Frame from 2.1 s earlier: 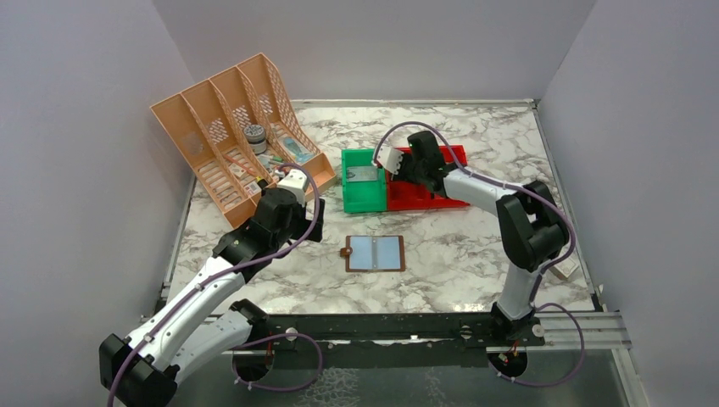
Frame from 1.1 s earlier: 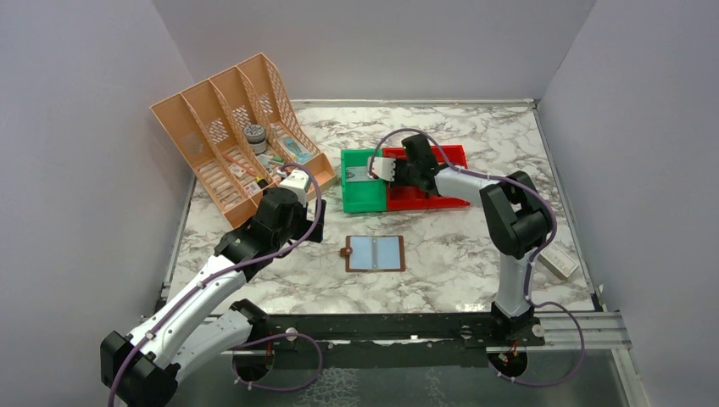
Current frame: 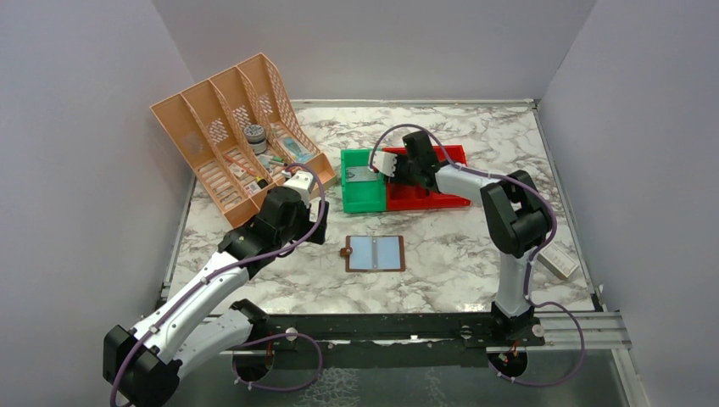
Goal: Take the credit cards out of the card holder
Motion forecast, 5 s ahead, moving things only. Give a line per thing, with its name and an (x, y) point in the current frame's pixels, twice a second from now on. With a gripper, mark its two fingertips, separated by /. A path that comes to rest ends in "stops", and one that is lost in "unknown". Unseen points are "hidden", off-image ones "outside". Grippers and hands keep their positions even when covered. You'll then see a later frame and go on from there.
robot's left gripper: (292, 216)/(325, 224) (294, 217)/(326, 225) (297, 218)/(329, 228) (330, 237)/(353, 241) (347, 253)/(363, 255) (352, 267)/(362, 269) (361, 266)/(365, 267) (361, 266)/(365, 267) (360, 266)/(364, 267) (360, 266)/(364, 267) (349, 260)/(367, 264)
robot's right gripper: (399, 177)/(400, 166) (398, 178)/(401, 166) (398, 167)/(407, 155) (390, 235)/(401, 234) (392, 249)/(400, 250) (392, 253)/(399, 254) (384, 252)/(389, 254) (384, 250)/(386, 251) (389, 245)/(398, 247) (386, 250)/(389, 252) (388, 252)/(389, 253)

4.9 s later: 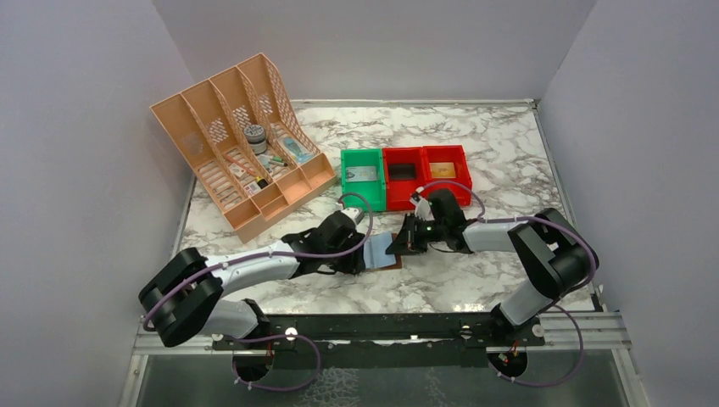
robot's left gripper: (352, 263)/(365, 266) (350, 258)/(373, 258) (353, 260)/(374, 259) (363, 260)/(379, 260) (346, 254)/(371, 255) (303, 208)/(338, 208) (263, 183)/(301, 178) stops
robot's right gripper: (387, 251)/(388, 252) (391, 259)/(392, 259) (391, 259)/(392, 259) (390, 259)/(391, 260) (393, 241)/(405, 243) (432, 167)/(466, 162) (441, 146)/(480, 141) (441, 156)/(480, 150) stops

